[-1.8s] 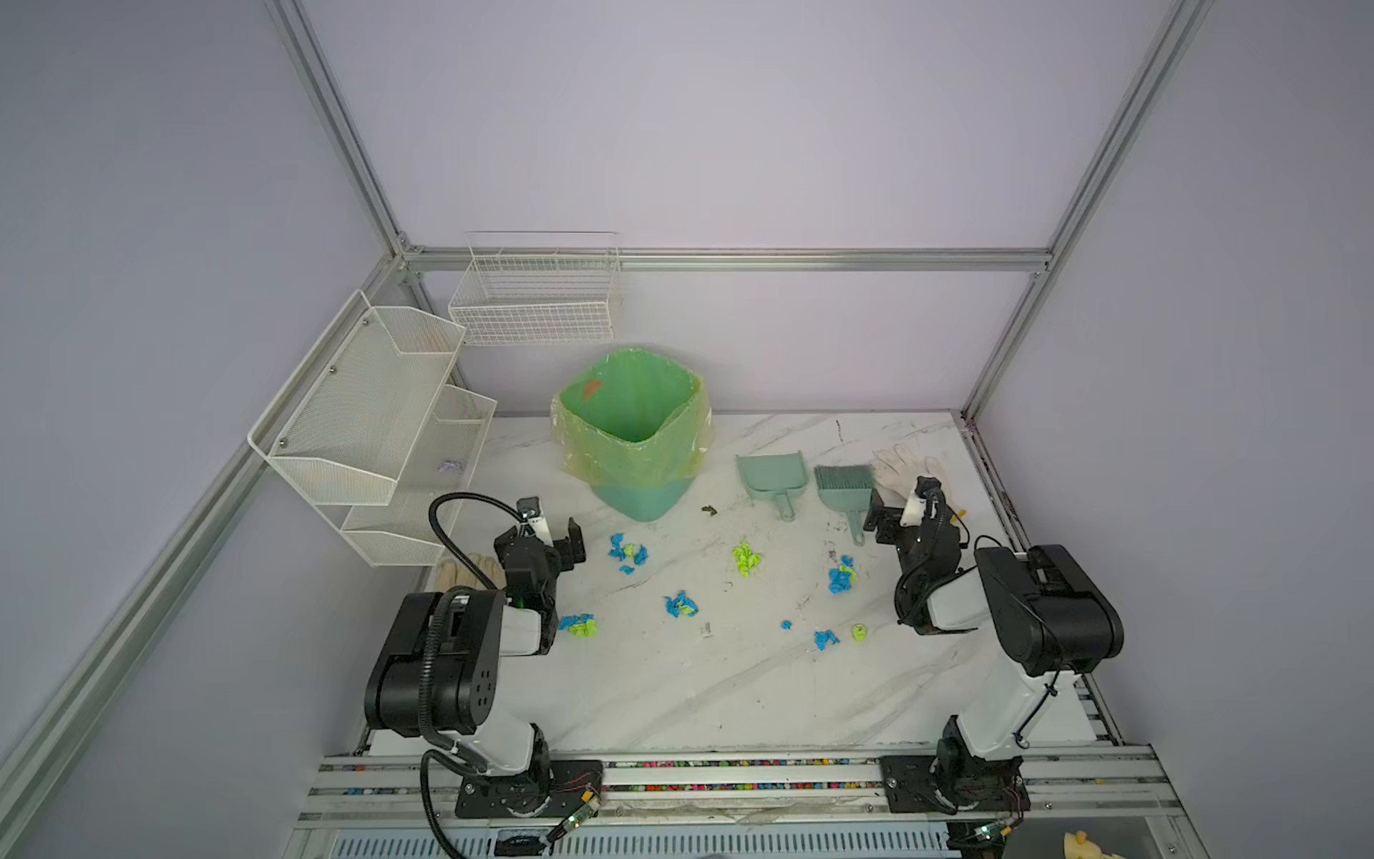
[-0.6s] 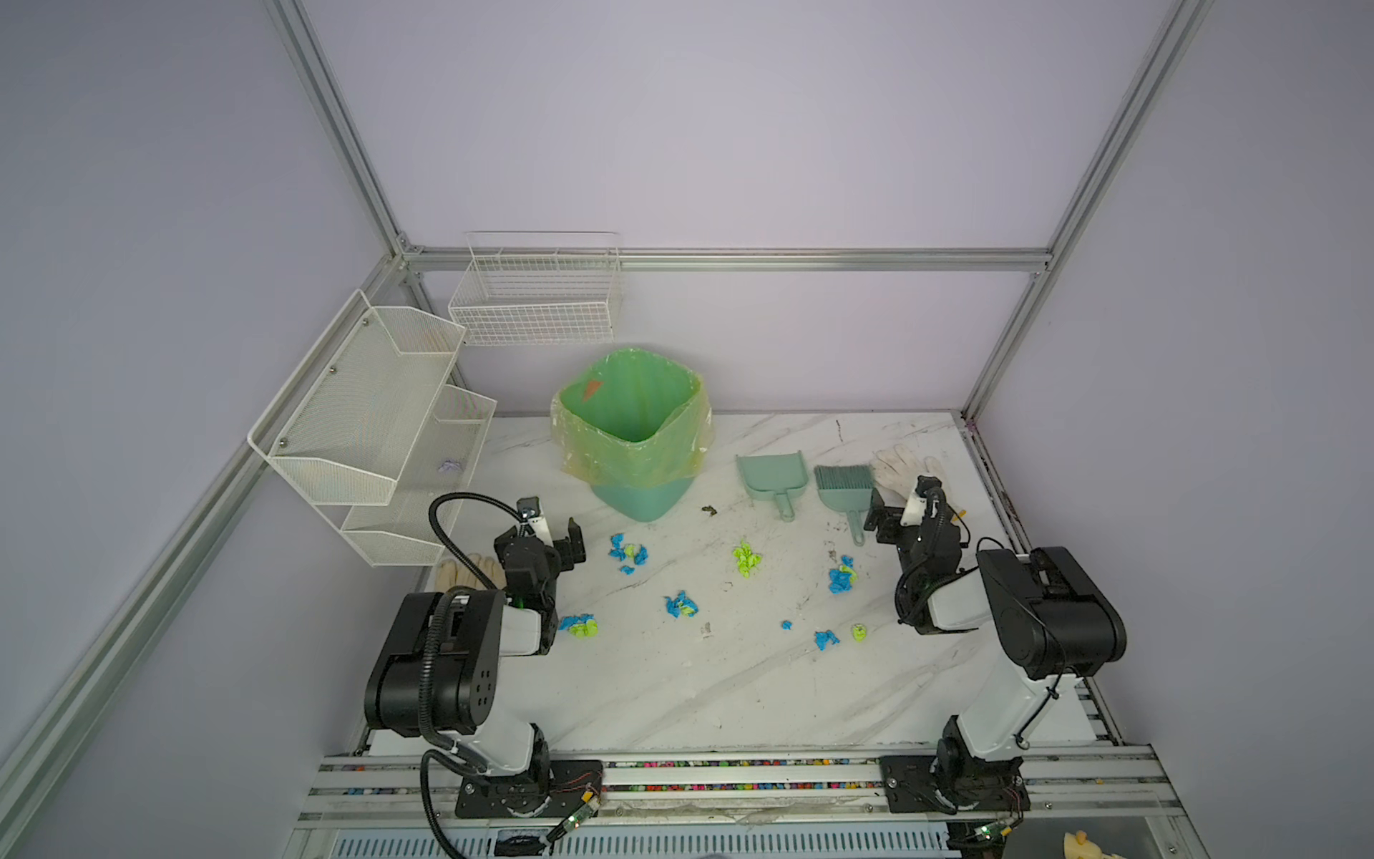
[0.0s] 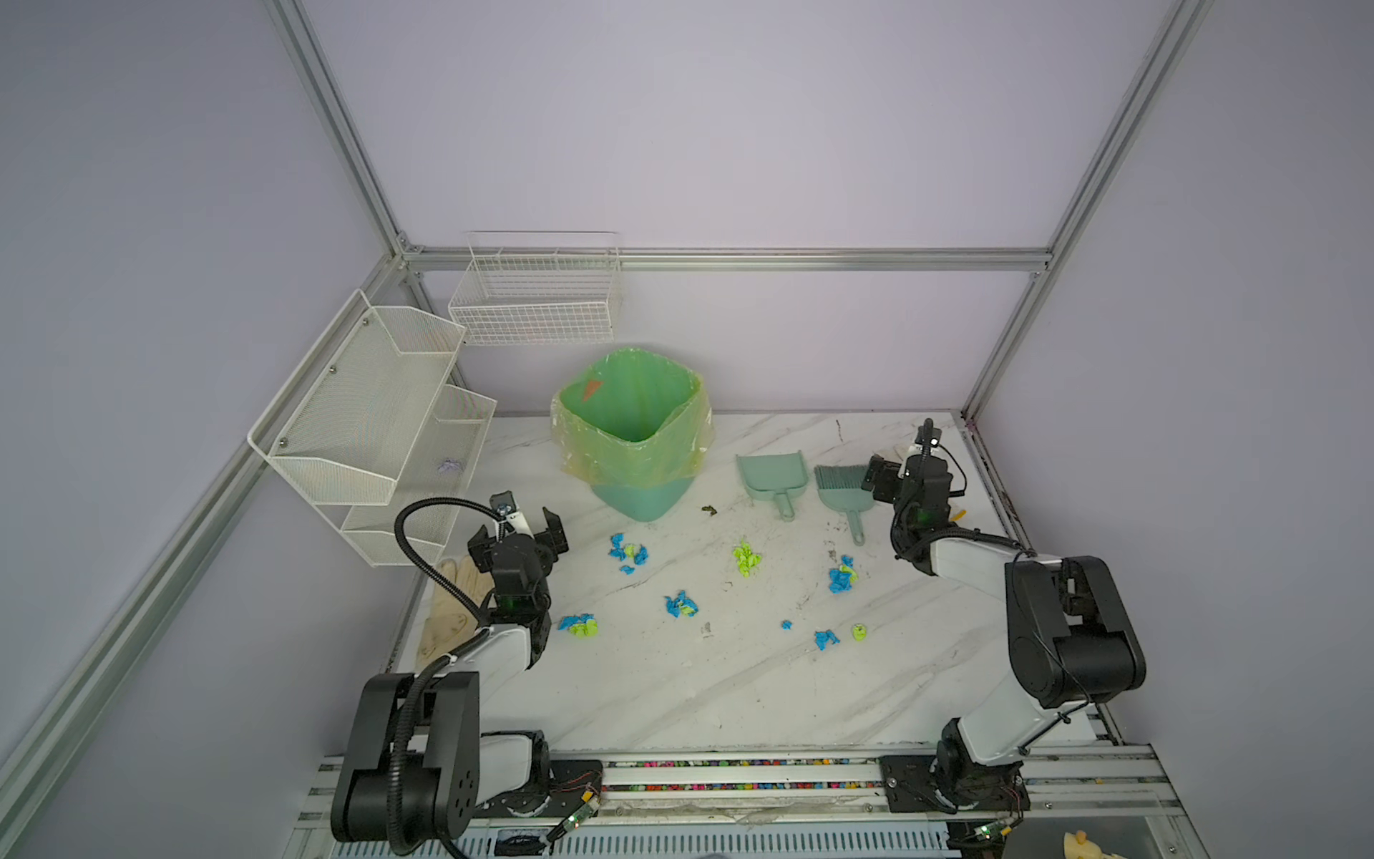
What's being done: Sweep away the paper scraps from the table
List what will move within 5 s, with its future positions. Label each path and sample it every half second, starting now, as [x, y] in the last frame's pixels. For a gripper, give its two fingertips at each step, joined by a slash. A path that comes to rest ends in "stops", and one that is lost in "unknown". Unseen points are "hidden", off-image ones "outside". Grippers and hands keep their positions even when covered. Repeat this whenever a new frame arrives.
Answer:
green hand brush: [846, 494] [846, 494] [846, 494] [846, 494] [847, 493] [850, 492] [846, 485] [852, 455] [857, 447] [845, 448] [833, 449]
robot's left gripper: [487, 527]/[543, 511] [534, 506]/[593, 497] [605, 511]/[663, 516] [652, 528]/[706, 542] [668, 530]/[720, 542] [675, 526]/[727, 535] [674, 529]/[727, 536] [687, 517]/[740, 520] [713, 502]/[765, 502] [756, 496]/[800, 488] [783, 485]/[817, 472]
robot's right gripper: [875, 457]/[925, 468] [862, 490]/[907, 496] [852, 512]/[887, 516] [848, 517]/[874, 520] [843, 517]/[864, 519] [847, 516]/[858, 517] [846, 509]/[856, 510] [851, 485]/[862, 486] [854, 478]/[864, 480] [849, 477]/[859, 479] [831, 483]/[841, 484]

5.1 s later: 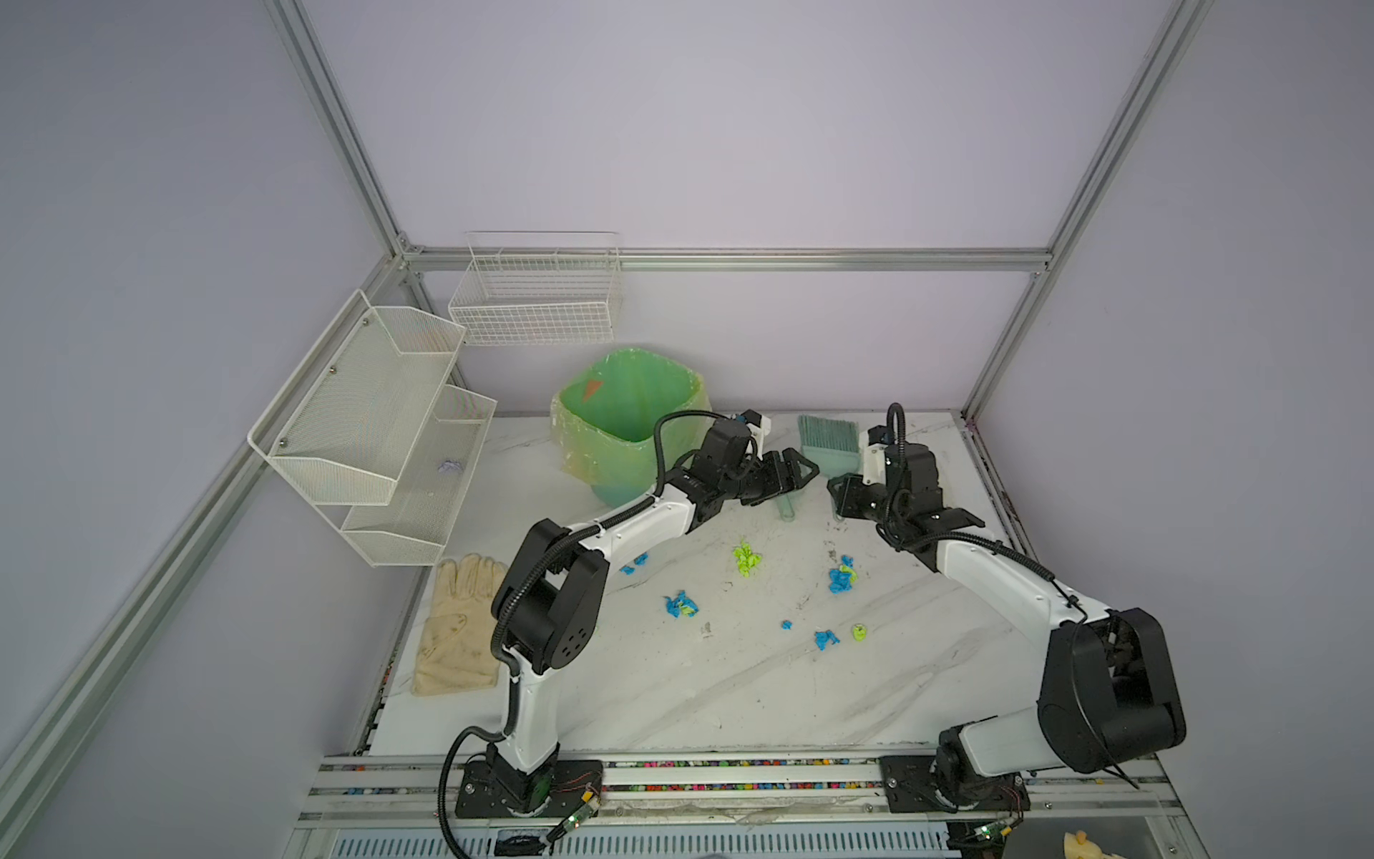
green hand brush: [831, 449] [828, 448] [826, 447] [824, 447] [823, 447] [822, 447] [809, 428] [799, 411] [799, 403] stops
robot's left gripper: [787, 481]/[818, 469] [800, 473]/[819, 464] [805, 479]/[821, 471] [814, 466]/[823, 461] [818, 460]/[820, 459] [816, 456]/[818, 455] [796, 434]/[798, 433] [790, 417]/[792, 415] stops
robot's right gripper: [829, 484]/[838, 486] [823, 484]/[833, 485] [822, 484]/[832, 485] [825, 485]/[834, 486] [825, 489]/[834, 490] [822, 486]/[833, 488] [817, 480]/[839, 491] [813, 474]/[828, 492] [823, 457]/[825, 473] [824, 457]/[823, 469] [815, 456]/[814, 464]

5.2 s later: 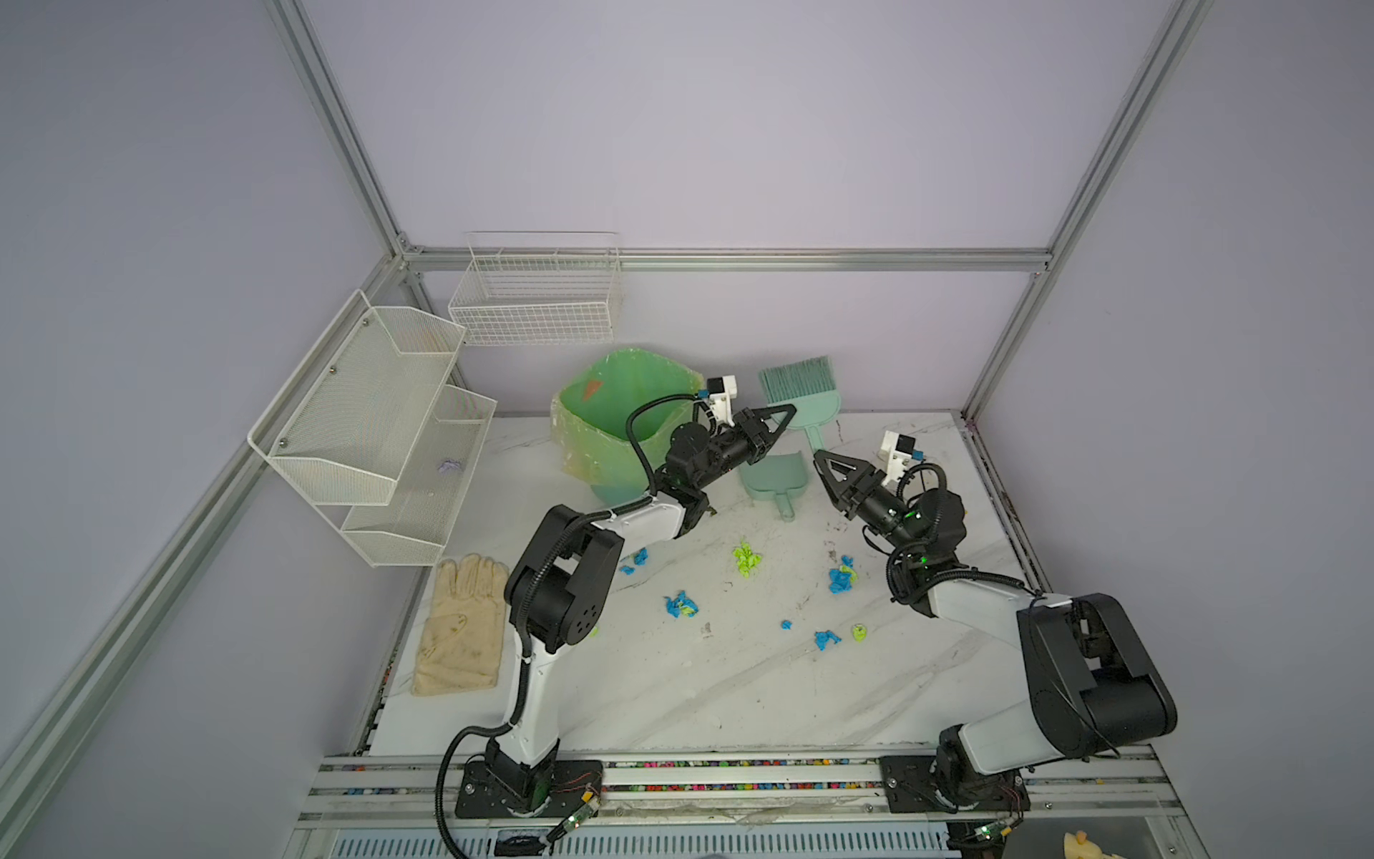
green hand brush: [803, 395] [803, 393] [819, 385] [847, 380] [886, 409] [905, 436] [905, 438] [903, 438] stops
robot's left gripper: [794, 410]/[795, 409] [795, 411]/[796, 409] [789, 428]/[803, 412] [776, 451]/[805, 436] [730, 525]/[777, 514] [737, 527]/[786, 519] [751, 519]/[788, 513] [755, 510]/[791, 505] [757, 516]/[788, 512] [764, 515]/[782, 512] [772, 513]/[782, 512]
robot's right gripper: [817, 454]/[816, 461] [819, 455]/[819, 456] [837, 445]/[837, 447] [856, 424]/[858, 426] [892, 446]/[895, 448] [908, 471]/[912, 473] stops

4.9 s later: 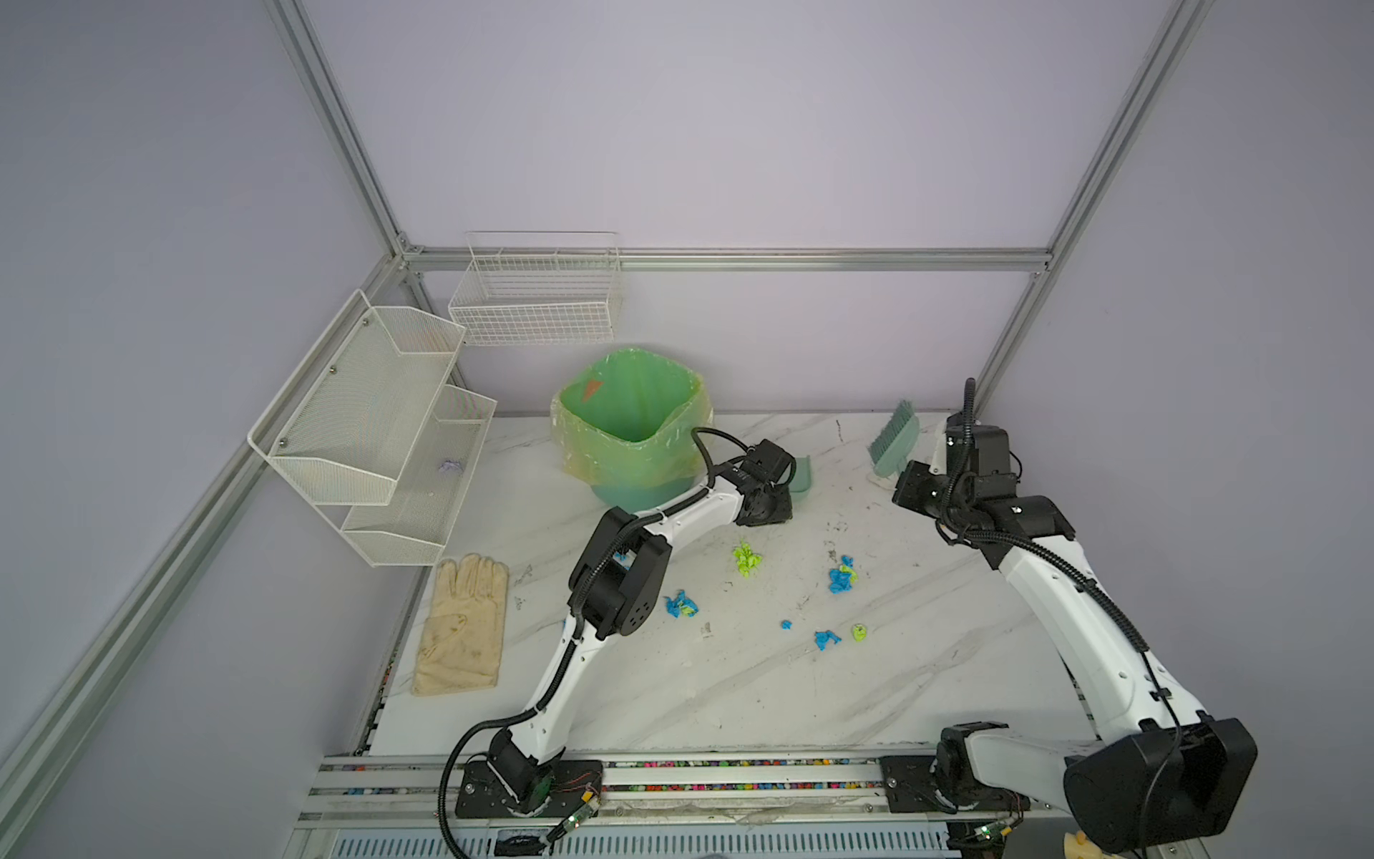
green hand brush: [895, 442] [893, 442] [893, 442] [900, 438] [905, 451] [907, 482] [916, 503] [911, 550] [896, 586] [885, 600] [871, 609]
green dustpan: [779, 479] [782, 477] [783, 474] [785, 462] [783, 460] [776, 473] [764, 519] [753, 568] [752, 615] [751, 645] [753, 664]
robot's left gripper: [771, 513]/[782, 511] [780, 512]/[781, 512] [780, 512]/[781, 511] [779, 496]/[780, 496] [770, 493]/[771, 492] [752, 513]/[754, 513] [732, 559]/[733, 559] [714, 604]/[715, 604] [704, 649]/[705, 650] [700, 672]/[701, 672] [703, 692]/[704, 693]
robot's right gripper: [902, 480]/[906, 481] [901, 480]/[906, 482] [900, 480]/[904, 482] [908, 474]/[912, 476] [914, 479]/[918, 480] [915, 509]/[920, 510] [924, 525]/[930, 526] [919, 563]/[924, 564] [912, 603]/[918, 604] [899, 616]/[904, 617] [893, 624]/[898, 624]

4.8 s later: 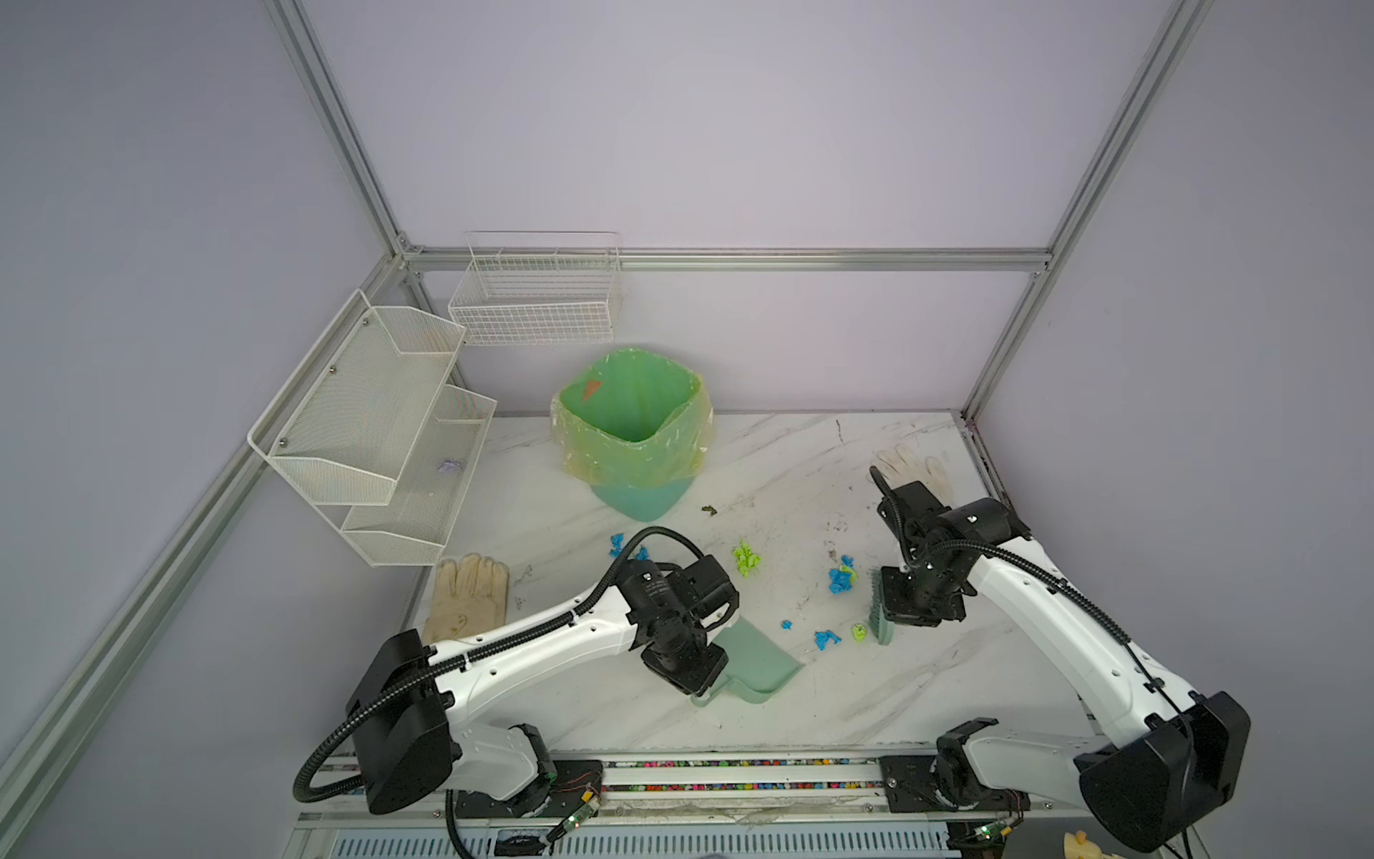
green hand brush: [882, 603] [859, 615] [778, 618] [772, 586] [781, 576] [776, 578] [762, 576] [766, 585] [781, 587] [802, 574] [796, 590]
green dustpan: [754, 664] [752, 665] [751, 662] [751, 658] [748, 654] [744, 649] [743, 645] [742, 643] [739, 631] [739, 618] [735, 609]
small green paper scrap: [859, 631] [842, 648] [802, 683] [794, 714] stops
blue paper scrap: [824, 638] [821, 638] hidden hidden hidden hidden [731, 633] [730, 634] hidden hidden hidden
tiny blue paper scrap: [786, 625] [786, 625] hidden hidden hidden [771, 606] [749, 621] hidden [760, 621] [770, 593] hidden
robot's left gripper: [703, 687]/[704, 688] [703, 695]/[705, 696] [703, 701]/[704, 702] [702, 698]/[703, 699] [694, 692]/[695, 693] [696, 683]/[697, 684] [696, 680]/[697, 680] [695, 678]/[696, 679] [697, 666]/[698, 666] [699, 643]/[701, 644] [696, 633]/[697, 633]
robot's right gripper: [897, 620]/[902, 621] [882, 631]/[888, 631] [800, 638]/[805, 637] [787, 609]/[793, 609] [818, 577]/[823, 577] [795, 601]/[800, 600] [777, 605]/[782, 605] [798, 600]/[803, 601] [803, 615]/[808, 616] [832, 602]/[837, 603] [832, 615]/[836, 615]

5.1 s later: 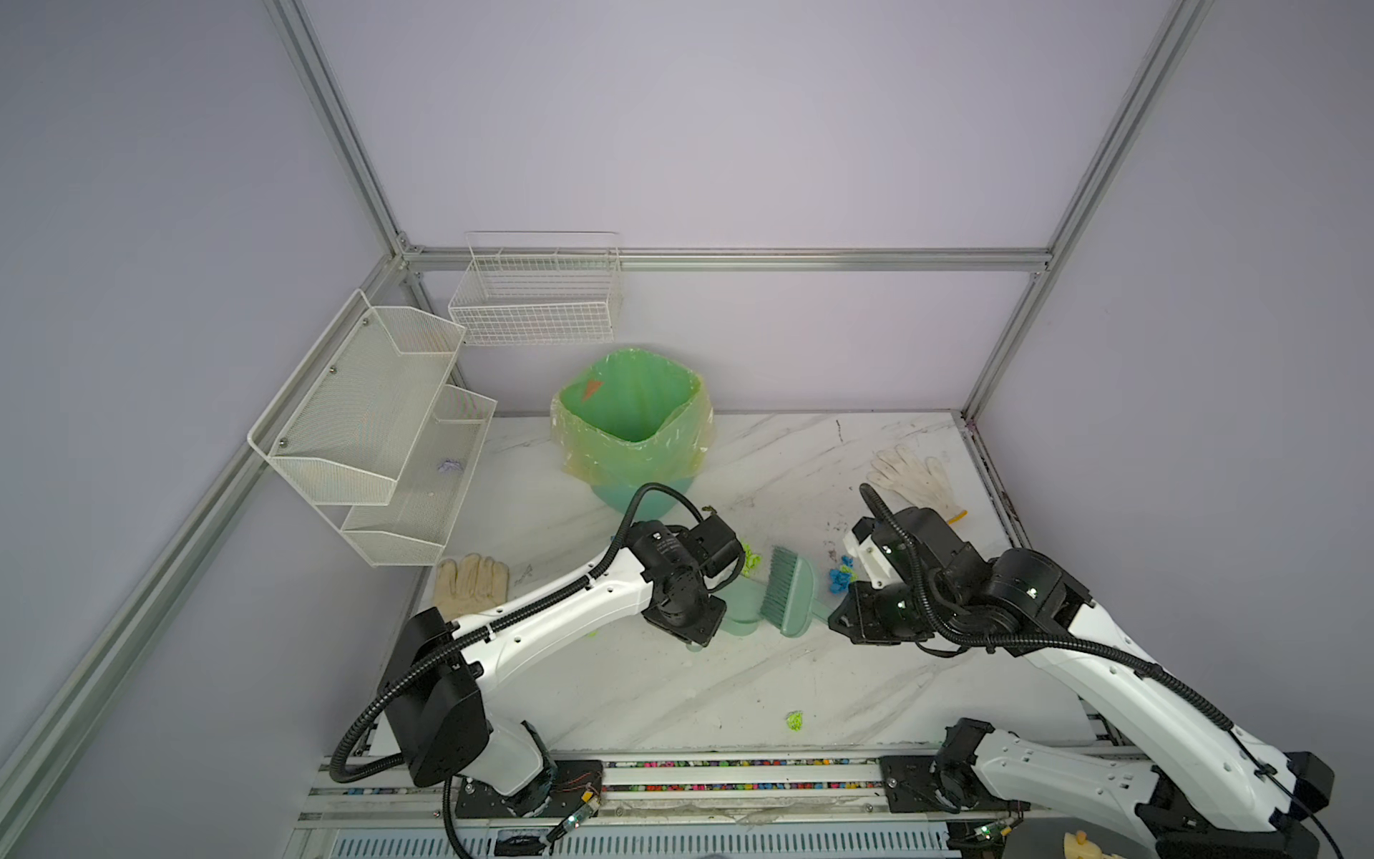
green hand brush: [794, 595] [804, 639] [809, 671] [804, 678] [813, 682] [830, 663] [854, 609] [878, 554] [857, 542] [849, 542] [845, 555]
green dustpan: [734, 608] [728, 602] [724, 599] [724, 599] [724, 600] [727, 602] [735, 605] [743, 608] [774, 635] [794, 648] [804, 649]
small green paper scrap: [794, 719] [794, 719] [794, 719] [794, 719] hidden hidden hidden [835, 610] stops
robot's left gripper: [695, 631]/[696, 632] [689, 620]/[690, 621] [685, 616]/[686, 617] [685, 616]/[686, 617] [685, 616]/[686, 617] [685, 617]/[687, 618] [686, 617]/[687, 618] [700, 622]/[701, 623] [734, 642]/[735, 642] [752, 655]/[753, 656] [759, 658]/[760, 658]
robot's right gripper: [831, 623]/[836, 623] [847, 667]/[852, 667] [853, 688]/[857, 688] [848, 693]/[853, 693] [851, 707]/[856, 707] [856, 686]/[861, 686] [849, 600]/[854, 600] [891, 566]/[896, 566] [867, 538]/[872, 537] [858, 547]/[863, 546] [860, 562]/[865, 561]

